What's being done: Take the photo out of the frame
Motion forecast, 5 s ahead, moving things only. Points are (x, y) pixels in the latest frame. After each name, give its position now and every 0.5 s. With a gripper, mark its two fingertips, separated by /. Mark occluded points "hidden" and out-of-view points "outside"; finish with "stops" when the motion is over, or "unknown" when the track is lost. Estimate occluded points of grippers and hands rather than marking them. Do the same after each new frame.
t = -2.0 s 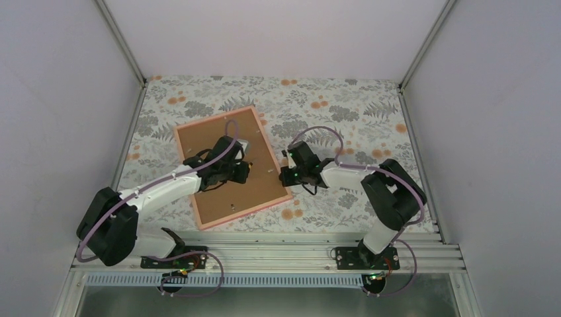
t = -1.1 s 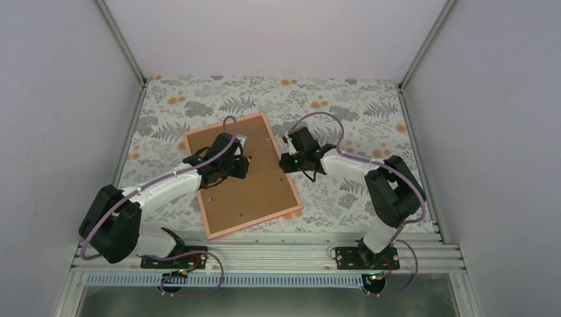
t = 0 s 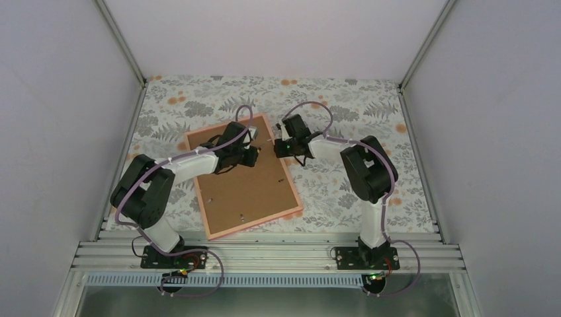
pink picture frame: (240, 172) (242, 172) (243, 173) (245, 174) (245, 175) (246, 175) (266, 171) (282, 166) (279, 165) (264, 164) (246, 158)
brown backing board: (240, 172) (242, 172) (243, 173) (245, 174) (245, 175) (246, 175) (266, 171) (282, 166) (279, 165) (264, 164) (246, 158)
yellow-handled screwdriver: (256, 151) (256, 149) (257, 147) (258, 144) (256, 147) (253, 150) (246, 150) (244, 150) stops
robot's left gripper: (254, 154)/(257, 154) (258, 155)/(261, 155) (261, 153)/(264, 153) (257, 149)/(260, 149) (257, 153)/(260, 153) (251, 153)/(254, 153) (244, 153)/(247, 153) (240, 152)/(243, 153) (241, 153)/(245, 153) (243, 154)/(246, 154) (239, 158)/(243, 158)
robot's right gripper: (275, 150)/(277, 149) (278, 153)/(280, 153) (278, 153)/(280, 153) (279, 153)/(280, 153) (279, 154)/(280, 153) (282, 154)/(284, 154) (308, 157)/(309, 157) (320, 159)/(327, 162) (316, 180)/(326, 183) (294, 191)/(305, 192) (264, 189)/(275, 188)

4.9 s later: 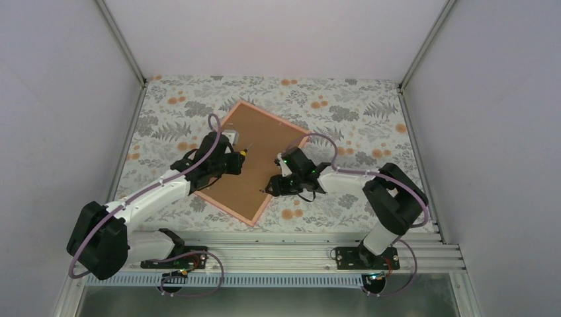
pink picture frame: (246, 158) (244, 158) (244, 158) (244, 158) (243, 158) (244, 158) (246, 164) (238, 166) stops
brown backing board: (246, 158) (244, 158) (244, 158) (244, 158) (243, 158) (244, 158) (246, 164) (238, 166) stops
yellow-handled screwdriver: (243, 153) (241, 154) (243, 157) (246, 158) (248, 159) (251, 159) (258, 164) (265, 170) (269, 171) (276, 172) (278, 172)
robot's left gripper: (240, 157)/(243, 158) (238, 159)/(241, 159) (240, 160)/(243, 160) (243, 161)/(246, 161) (245, 163)/(249, 163) (249, 163)/(252, 164) (256, 167)/(259, 167) (263, 173)/(266, 173) (266, 175)/(269, 175) (273, 175)/(276, 176) (275, 175)/(278, 176)
robot's right gripper: (266, 190)/(277, 189) (272, 167)/(284, 164) (287, 131)/(299, 129) (286, 127)/(296, 124) (292, 129)/(297, 127) (301, 140)/(304, 139) (308, 159)/(310, 159) (299, 174)/(301, 174) (296, 177)/(301, 177) stops

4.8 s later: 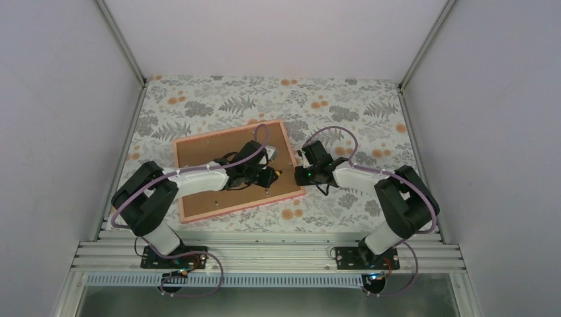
yellow-handled screwdriver: (277, 173) (278, 171) (279, 171) (278, 170) (276, 170) (266, 163) (262, 161) (267, 166) (271, 171) (270, 173) (262, 167)
robot's left gripper: (274, 177)/(277, 178) (276, 175)/(279, 176) (276, 173)/(279, 174) (276, 173)/(279, 173) (273, 172)/(276, 172) (258, 158)/(261, 158) (266, 166)/(269, 166) (271, 178)/(274, 179) (270, 176)/(273, 176) (269, 176)/(272, 176) (263, 173)/(266, 174)

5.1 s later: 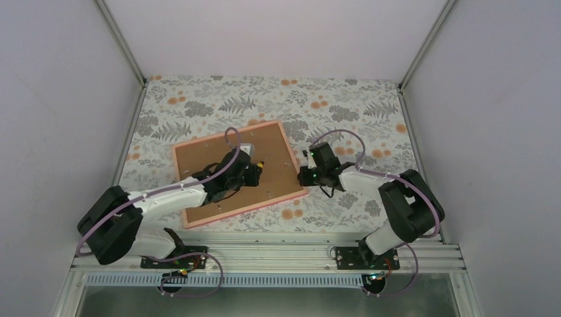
pink picture frame: (237, 170) (266, 155) (277, 148) stops
brown backing board: (237, 170) (266, 155) (277, 148) stops
yellow-handled screwdriver: (259, 166) (216, 148) (180, 147) hidden (182, 156) (187, 151) hidden (185, 149) stops
robot's left gripper: (257, 169)/(260, 169) (212, 150)/(216, 150) (177, 150)/(180, 148) (177, 146)/(180, 144) (176, 149)/(181, 146) (175, 148)/(186, 142) (202, 158)/(218, 154) (215, 167)/(227, 166) (220, 167)/(224, 166) (218, 169)/(221, 169) (216, 168)/(219, 168)
robot's right gripper: (300, 176)/(301, 176) (329, 171)/(330, 171) (330, 168)/(335, 169) (327, 164)/(333, 166) (325, 165)/(332, 166) (322, 165)/(329, 166) (306, 173)/(318, 172) (291, 177)/(305, 171) (276, 183)/(291, 173) (269, 195)/(284, 179) (272, 195)/(284, 178)

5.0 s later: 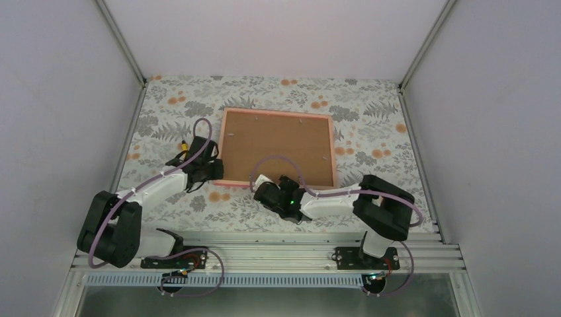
pink picture frame: (276, 148) (277, 148) (278, 148) (280, 146) (283, 142) (268, 125) (248, 107) (254, 108) (252, 136) (247, 159) (244, 163)
brown backing board: (276, 147) (277, 147) (278, 147) (280, 145) (283, 141) (269, 124) (249, 107) hidden hidden hidden hidden
sunset photo: hidden hidden hidden hidden hidden hidden hidden (252, 109) (249, 135) (247, 159) (245, 163)
robot's left gripper: (216, 168)/(220, 168) (217, 166)/(220, 165) (217, 165)/(220, 165) (213, 153)/(222, 152) (180, 141)/(206, 135) (167, 146)/(192, 138) (172, 150)/(195, 142) (176, 151)/(199, 144) (176, 153)/(199, 145) (178, 154)/(201, 146) (183, 156)/(207, 148)
robot's right gripper: (272, 196)/(283, 179) (273, 184)/(280, 171) (273, 179)/(276, 172) (277, 172)/(279, 169) (280, 164)/(281, 161) (270, 149)/(273, 146) (256, 134)/(260, 131) (264, 126)/(268, 125) (270, 136)/(272, 137) (274, 153)/(276, 154) (274, 157)/(276, 159)

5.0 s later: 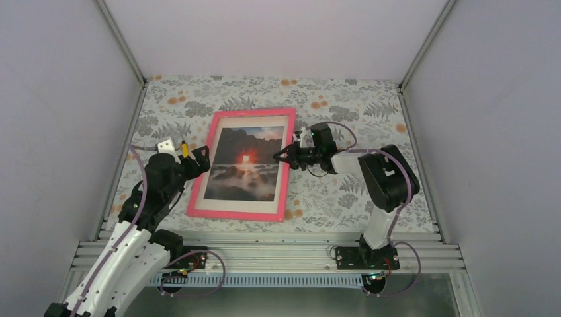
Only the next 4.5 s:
pink picture frame: (244, 163) (243, 161) (243, 160) (244, 161) (244, 161) (244, 161) (245, 158) (244, 153) (243, 149) (242, 146)
sunset photo: (245, 163) (244, 162) (244, 161) (244, 161) (244, 161) (244, 161) (245, 158) (244, 153) stops
robot's left gripper: (183, 156)/(207, 148) (185, 159)/(209, 150) (186, 164)/(211, 155) (187, 172)/(212, 165) (188, 177)/(212, 171) (191, 179)/(211, 173) (199, 178)/(206, 176) (200, 167)/(205, 166) (197, 163)/(203, 162) (195, 160)/(201, 160)
robot's right gripper: (274, 157)/(276, 159) (272, 155)/(275, 157) (275, 150)/(283, 153) (287, 155)/(298, 157) (279, 168)/(289, 167) (284, 169)/(289, 169) (285, 167)/(289, 167) (283, 158)/(286, 158) (282, 154)/(285, 154) (282, 151)/(285, 151)

